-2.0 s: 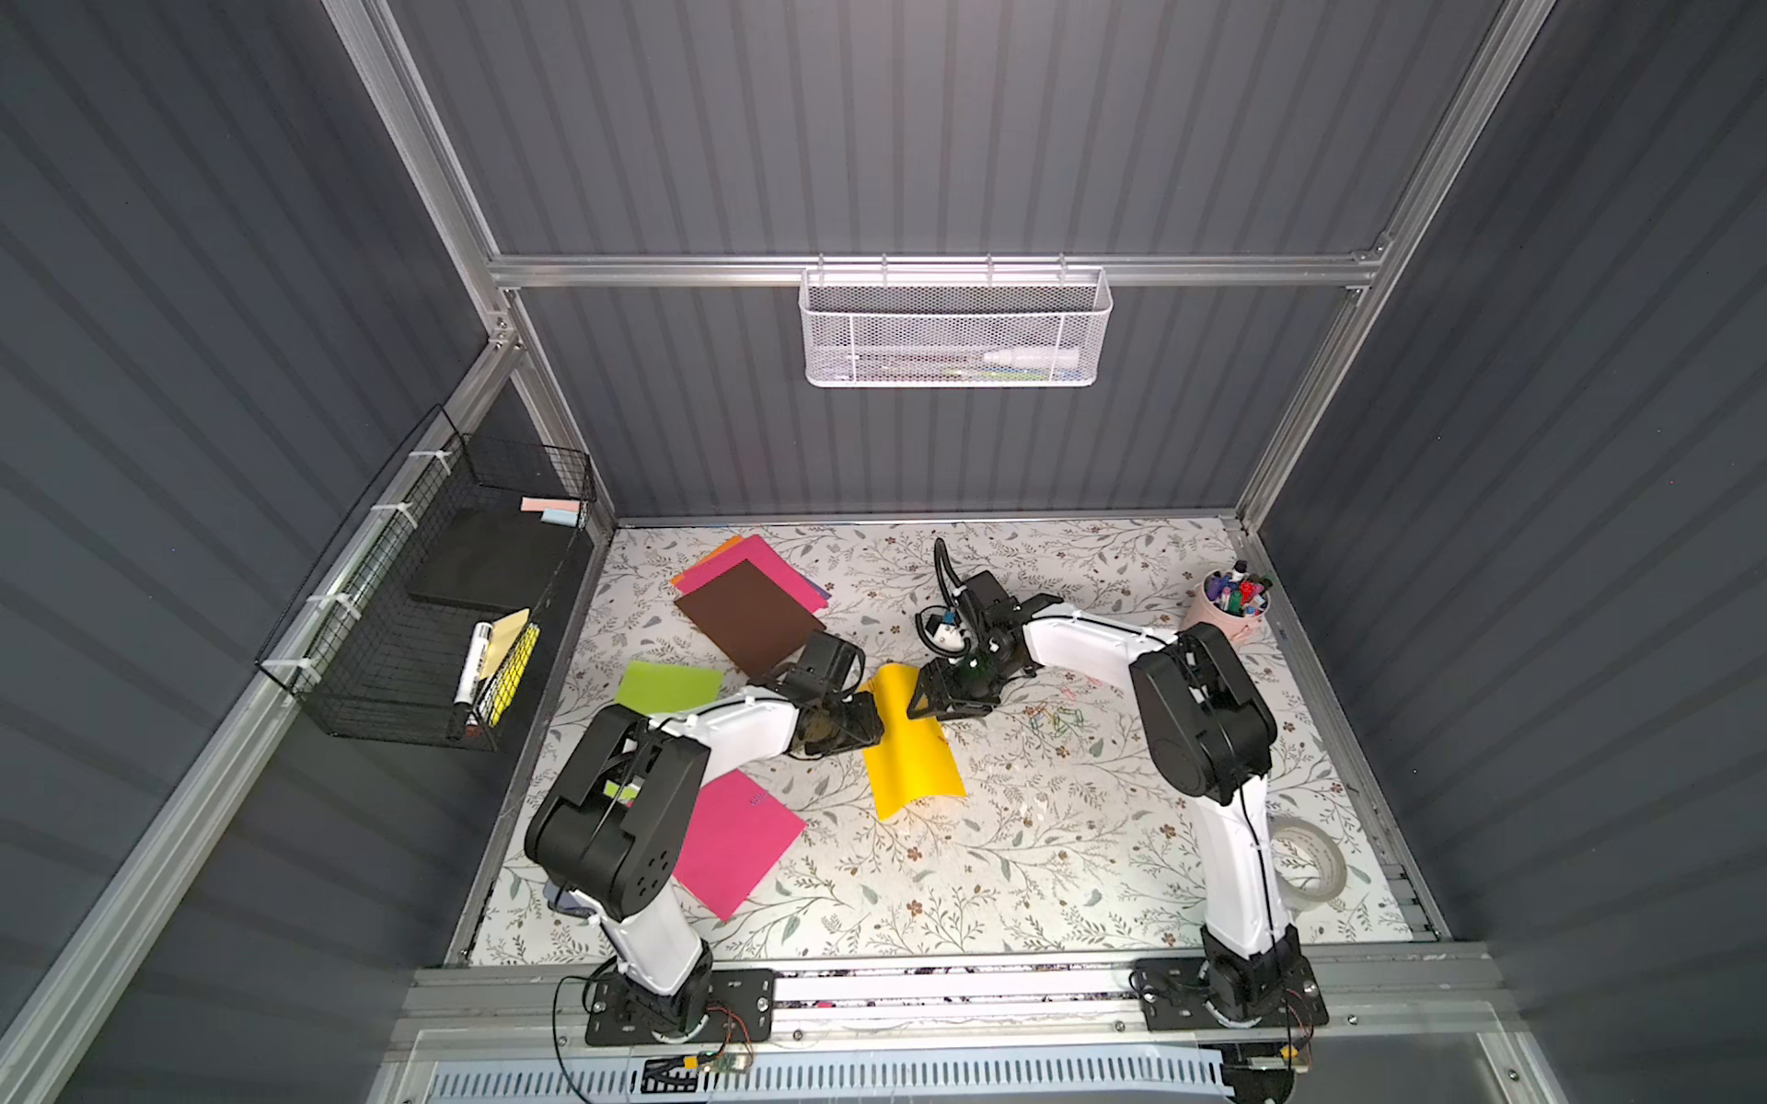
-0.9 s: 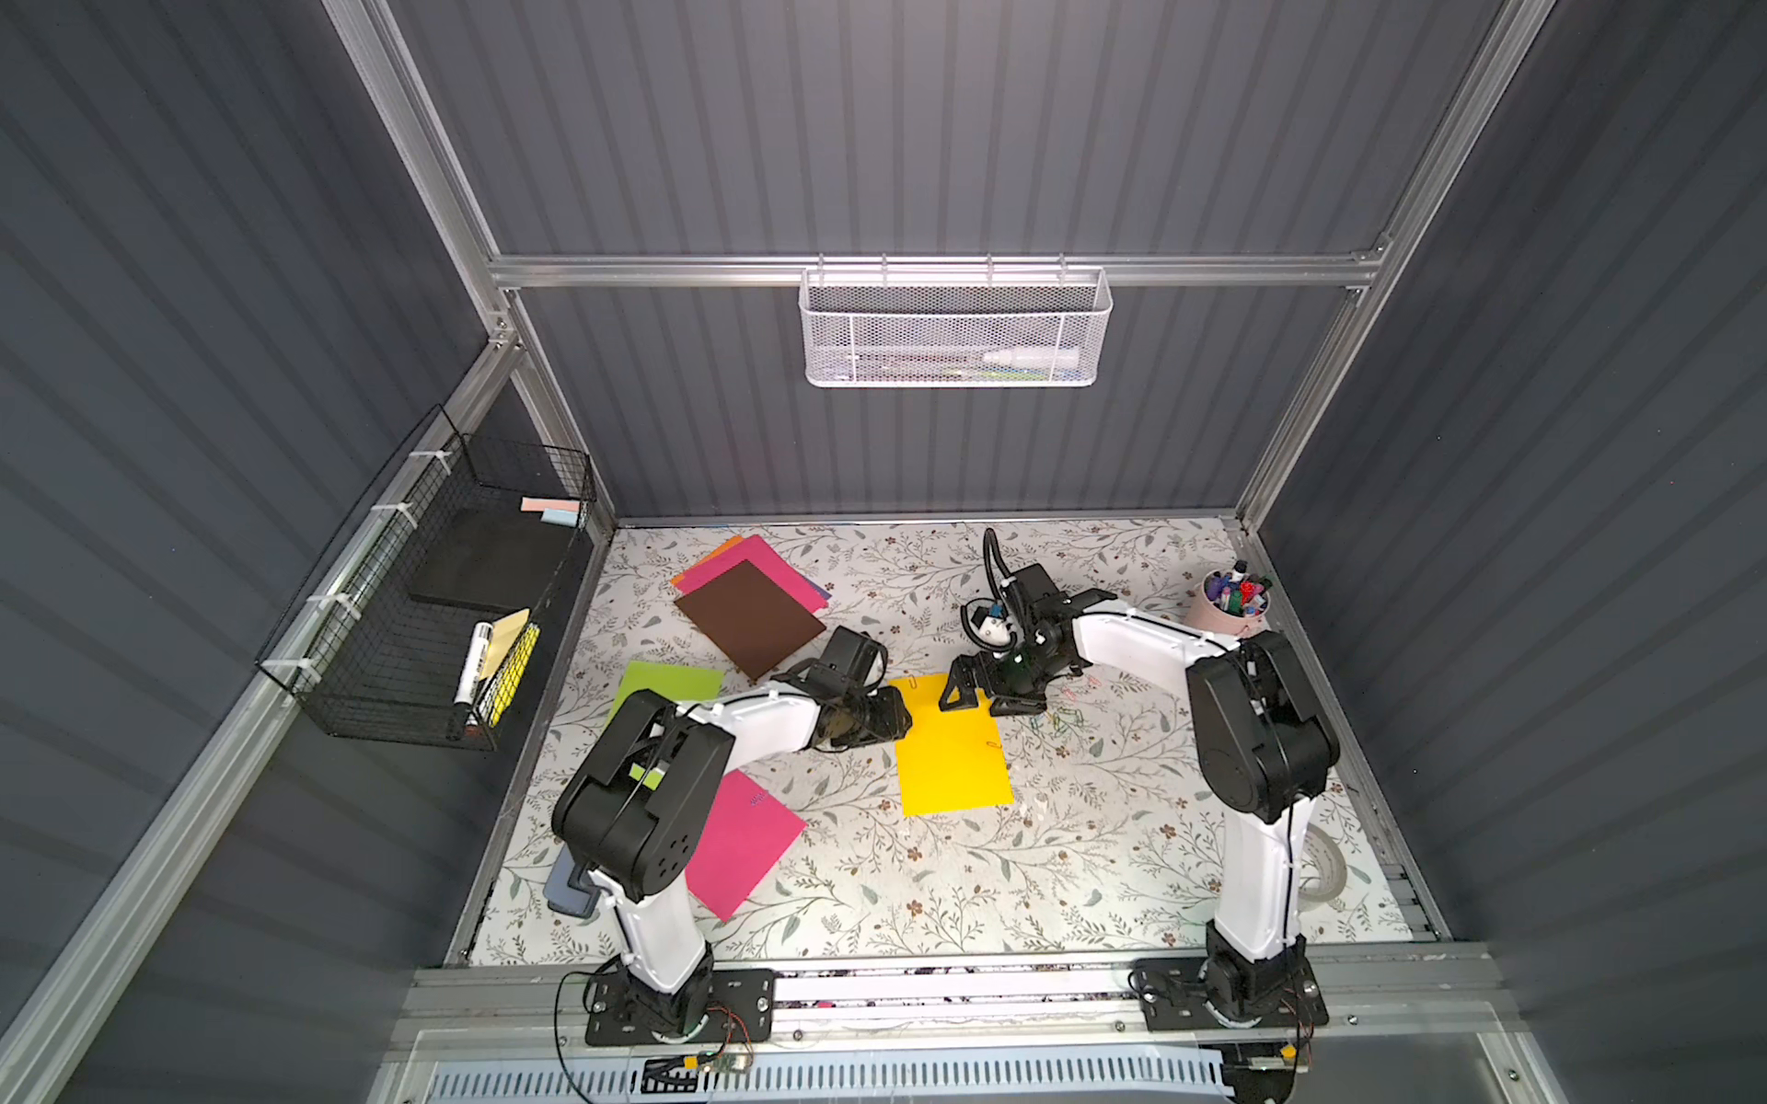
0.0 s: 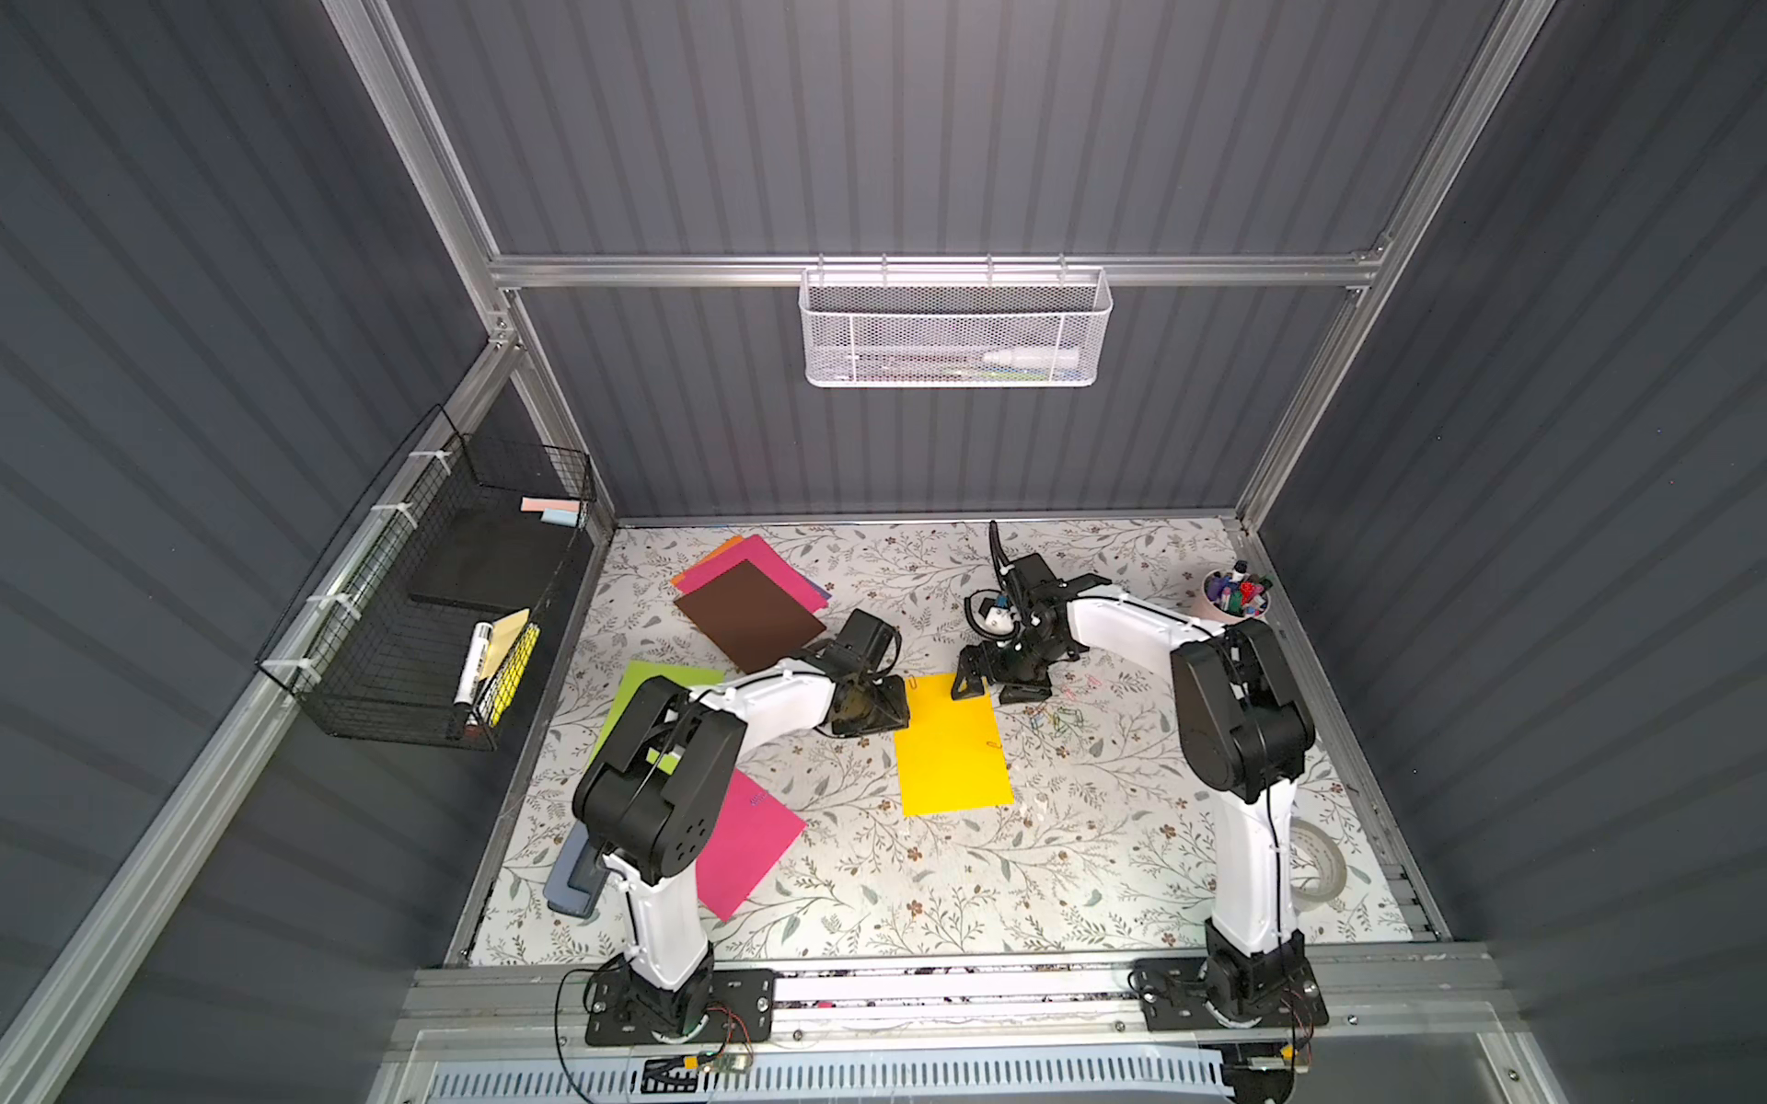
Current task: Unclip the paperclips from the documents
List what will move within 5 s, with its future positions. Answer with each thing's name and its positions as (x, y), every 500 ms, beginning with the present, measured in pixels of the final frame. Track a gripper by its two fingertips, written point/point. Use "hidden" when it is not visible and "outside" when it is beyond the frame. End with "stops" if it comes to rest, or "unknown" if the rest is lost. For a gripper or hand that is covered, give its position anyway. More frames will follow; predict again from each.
yellow paper sheet: (953, 745) (944, 742) (925, 745) (945, 748) (956, 736) (945, 710) (940, 708) stops
robot's left gripper: (878, 718)/(907, 711) (889, 700)/(910, 695) (897, 695)/(915, 691) (898, 705)/(920, 700) (860, 692)/(904, 678) (897, 680)/(935, 672) (921, 659)/(932, 657) (924, 654)/(924, 654) (933, 640)/(933, 640) (941, 649)/(942, 650) (944, 656)/(945, 656)
robot's right gripper: (953, 697)/(1000, 701) (933, 699)/(979, 702) (912, 693)/(952, 703) (931, 697)/(944, 703) (942, 673)/(952, 678) (941, 641)/(950, 647) (933, 655)/(943, 662) (932, 645)/(963, 661) (978, 630)/(1012, 623) (974, 634)/(975, 611) (954, 636)/(954, 629)

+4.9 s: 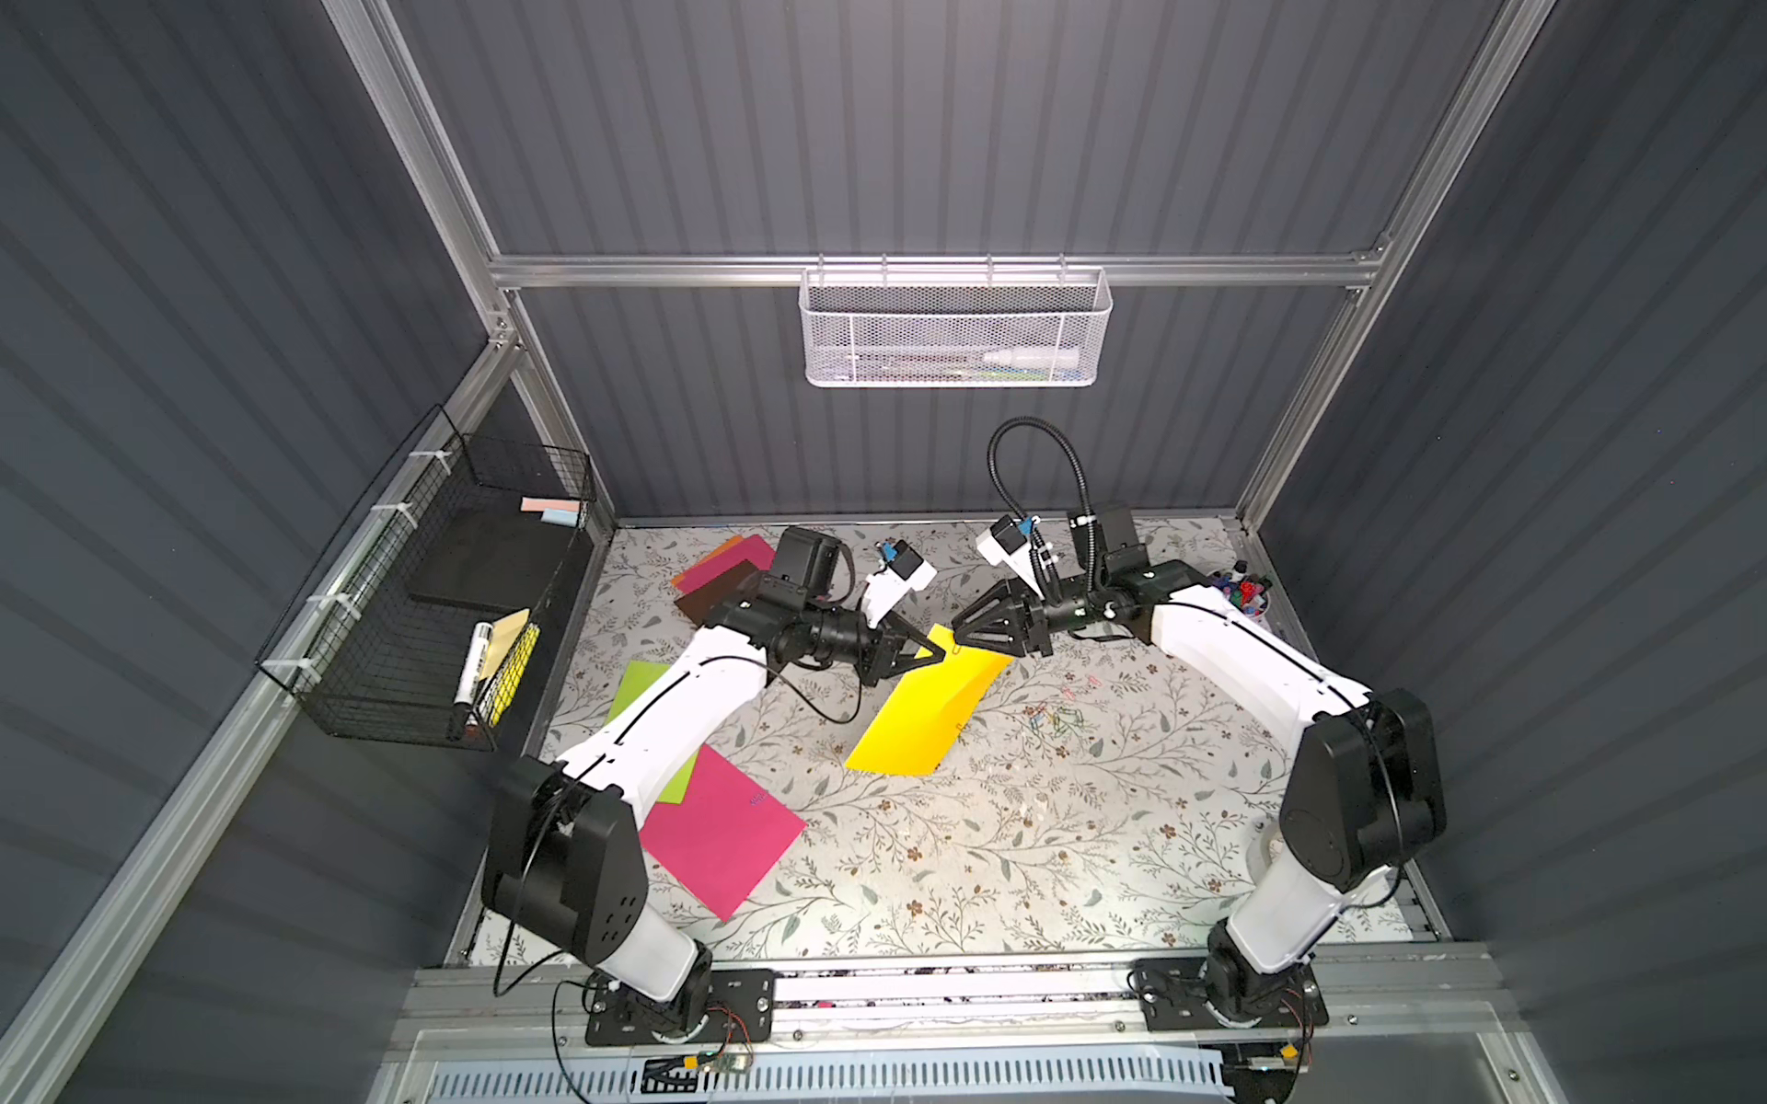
yellow paper sheet: (928, 701) (931, 707) (931, 707) (933, 704) (936, 707) (929, 712) (922, 718) (927, 719) (926, 717) (928, 705) (942, 662)
robot's left gripper: (944, 655)/(944, 655) (945, 660)/(945, 661) (945, 660)/(945, 661) (946, 661)/(946, 662) (945, 660)/(946, 661) (939, 667)/(939, 668) (940, 672)/(940, 672) (941, 675)/(941, 675) (942, 671)/(942, 671) (939, 670)/(939, 670) (950, 617)/(950, 618)
robot's right gripper: (955, 638)/(954, 625) (955, 635)/(954, 632) (962, 638)/(961, 633) (963, 639)/(962, 638) (968, 634)/(968, 634) (1006, 609)/(1007, 607) (962, 655)/(960, 649) (962, 658)/(962, 657) (968, 651)/(968, 651) (1007, 638)/(1007, 638) (1047, 704)/(1053, 705)

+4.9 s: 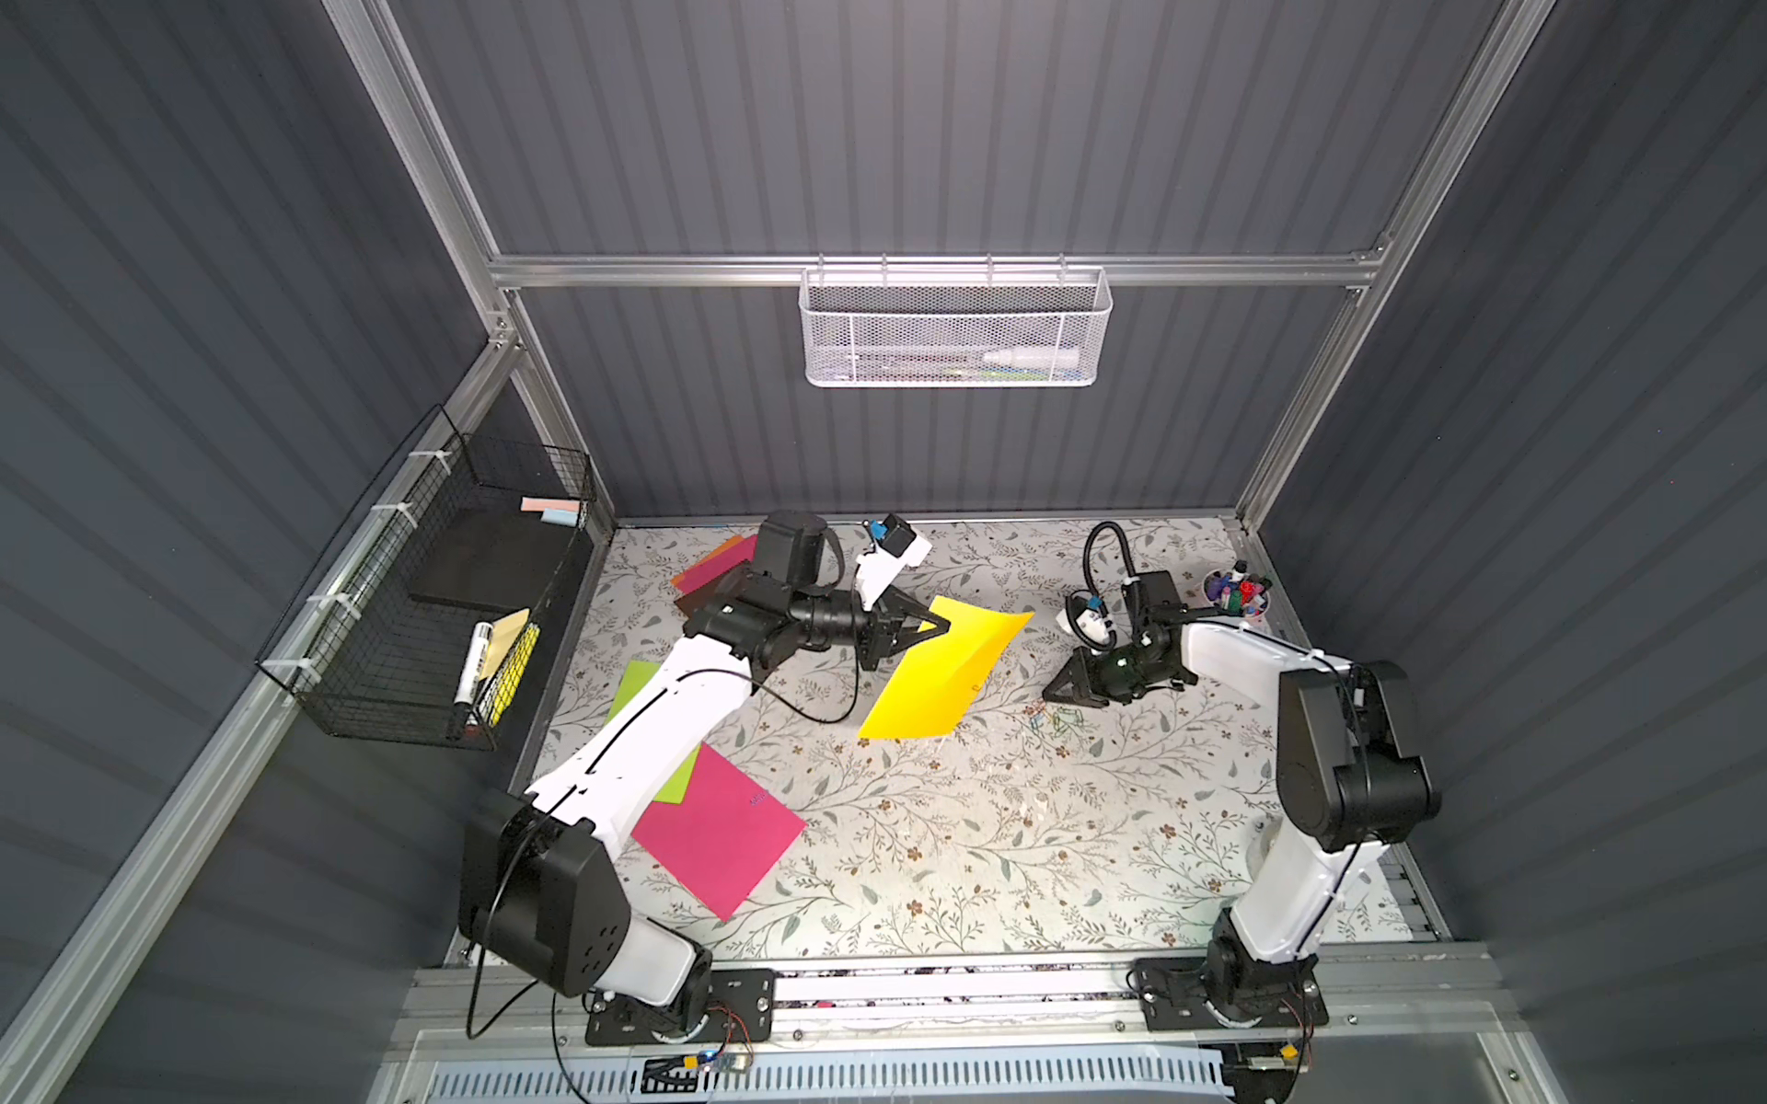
yellow paper sheet: (941, 668) (944, 638) (947, 640) (941, 636) (936, 633) (936, 639) (936, 641) (938, 627) (925, 599) stops
robot's left gripper: (948, 627)/(948, 627) (937, 595)/(937, 595) (935, 596)/(935, 597) (932, 597)/(932, 597) (923, 596)/(923, 597) (924, 602)/(924, 603) (921, 592)/(925, 611) (922, 621)/(923, 622) (909, 595)/(909, 595) stops
robot's right gripper: (1045, 697)/(1046, 697) (1036, 696)/(1051, 695) (1003, 655)/(1008, 637) (991, 647)/(988, 625) (1011, 655)/(1009, 628) (978, 628)/(968, 601) (966, 614)/(965, 613) (967, 601)/(967, 600) (977, 627)/(966, 613) (974, 633)/(971, 630) (974, 634)/(973, 632)

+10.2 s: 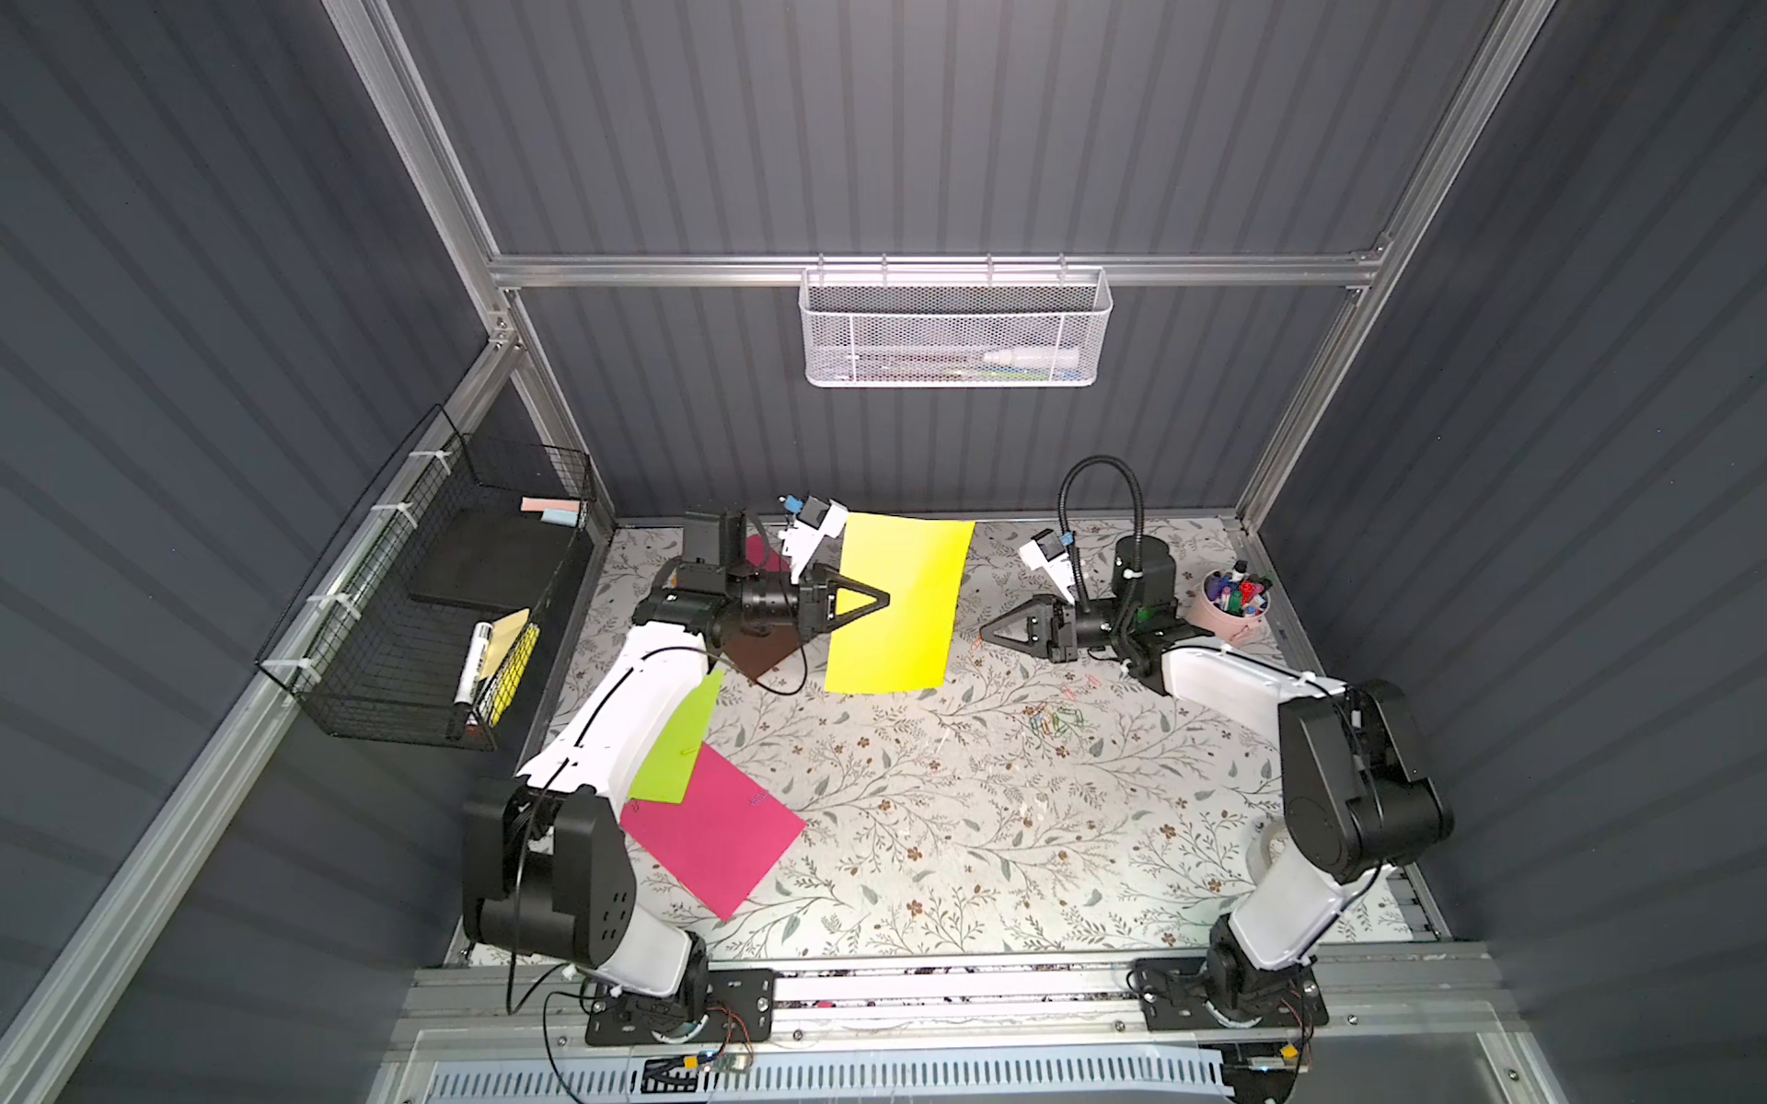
yellow paper sheet: (897, 602) (872, 583) (782, 601) (751, 627) stops
pink paper sheet: (715, 828) (715, 828) (715, 828) (715, 828) (715, 828) (718, 828) (886, 762) (911, 761) stops
green paper sheet: (654, 731) (654, 731) (654, 731) (654, 731) (654, 731) (657, 731) (701, 683) stops
robot's left gripper: (887, 601)/(888, 602) (856, 570)/(856, 571) (762, 587)/(762, 587) (659, 648)/(711, 616) (728, 756)/(777, 719) (744, 799)/(789, 759) (922, 740)/(976, 729) (946, 724)/(1010, 712) (818, 742)/(865, 725) (847, 726)/(876, 716) (863, 723)/(884, 716)
robot's right gripper: (980, 635)/(980, 634) (1001, 677)/(1001, 677) (1027, 727)/(1035, 730) (1020, 718)/(1045, 722) (1010, 711)/(1035, 715) (1006, 703)/(1030, 707) (1009, 700)/(1033, 704) (1011, 691)/(1038, 697) (952, 712)/(981, 719) (932, 720)/(964, 727) (917, 723)/(950, 729)

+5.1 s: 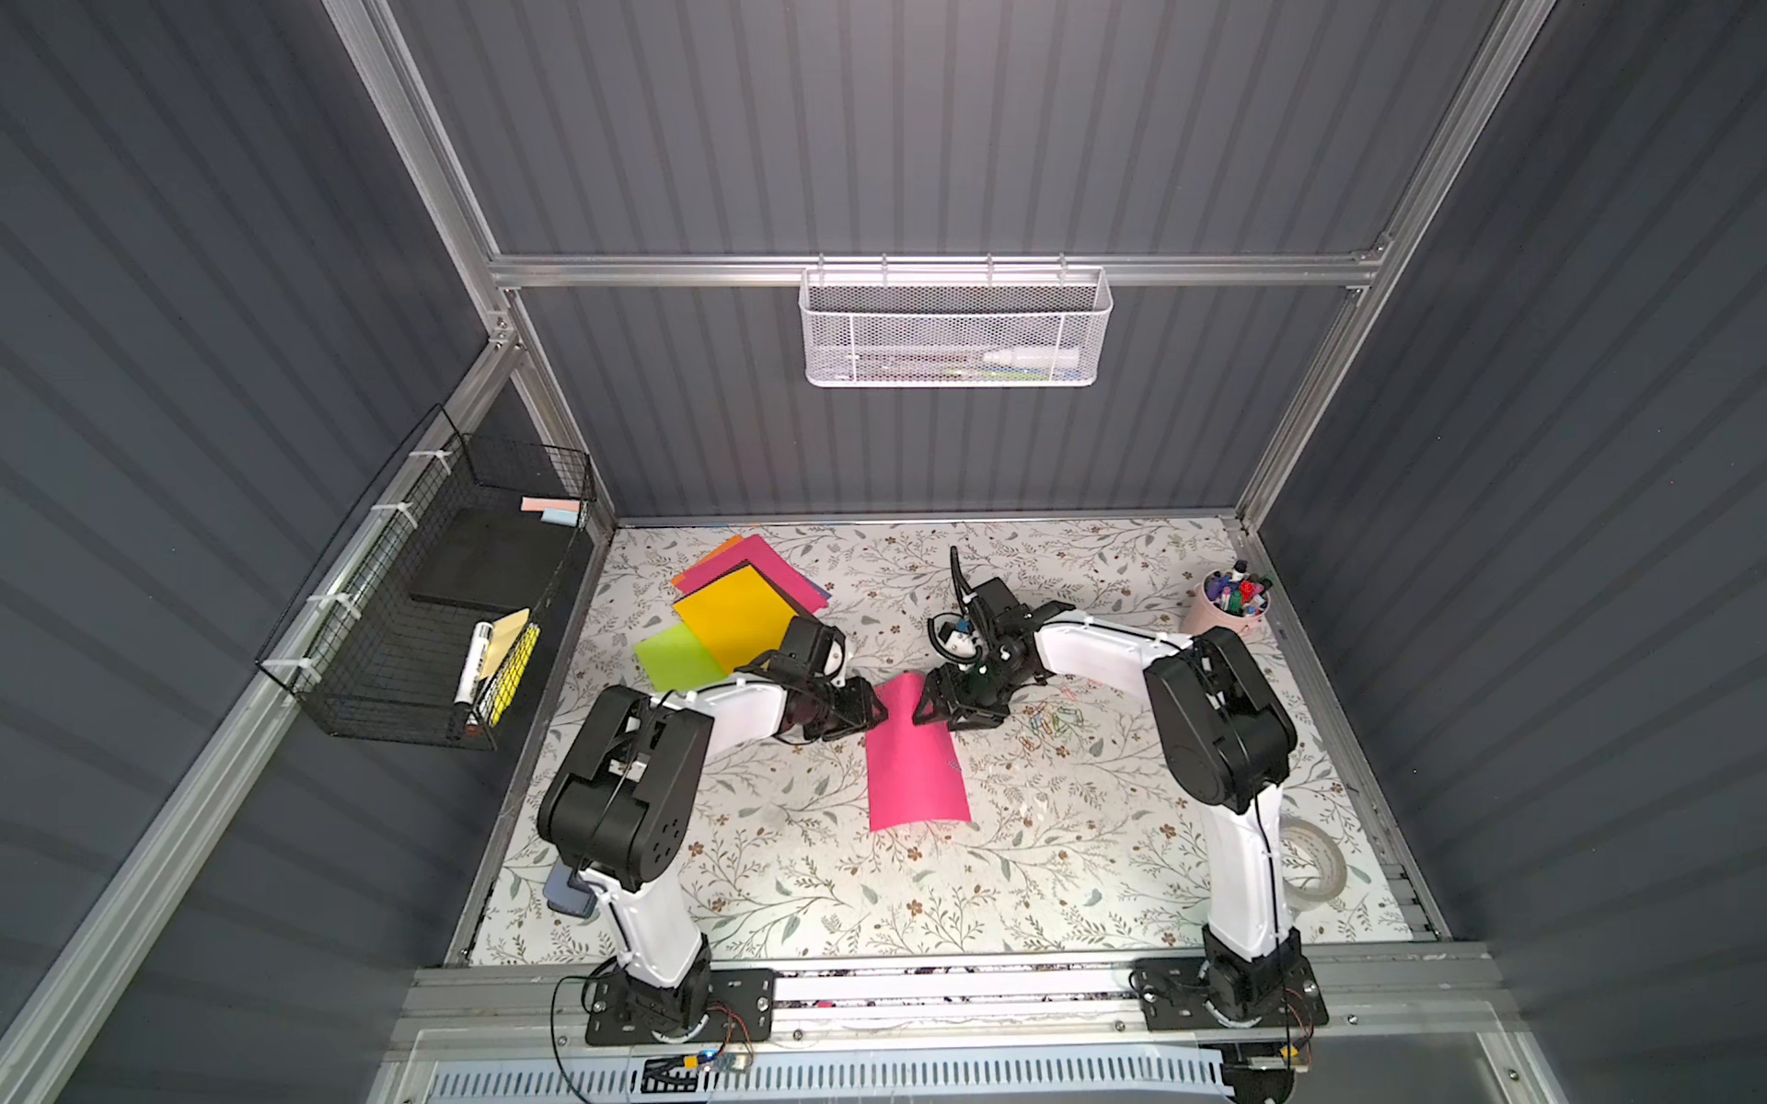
pink paper sheet: (914, 751) (918, 747) (924, 737) (922, 718) (909, 709) (910, 711) (903, 696) (923, 694) stops
robot's left gripper: (864, 722)/(886, 715) (874, 720)/(893, 714) (864, 725)/(901, 713) (873, 687)/(905, 676) (888, 667)/(899, 663) (889, 669)/(889, 669) (892, 659)/(892, 659) (920, 669)/(921, 669) stops
robot's right gripper: (914, 722)/(948, 728) (898, 715)/(934, 724) (916, 720)/(924, 722) (920, 672)/(925, 675) (905, 677)/(909, 680) (910, 690)/(931, 699) (976, 651)/(1005, 640) (944, 630)/(946, 609) (935, 636)/(933, 628) stops

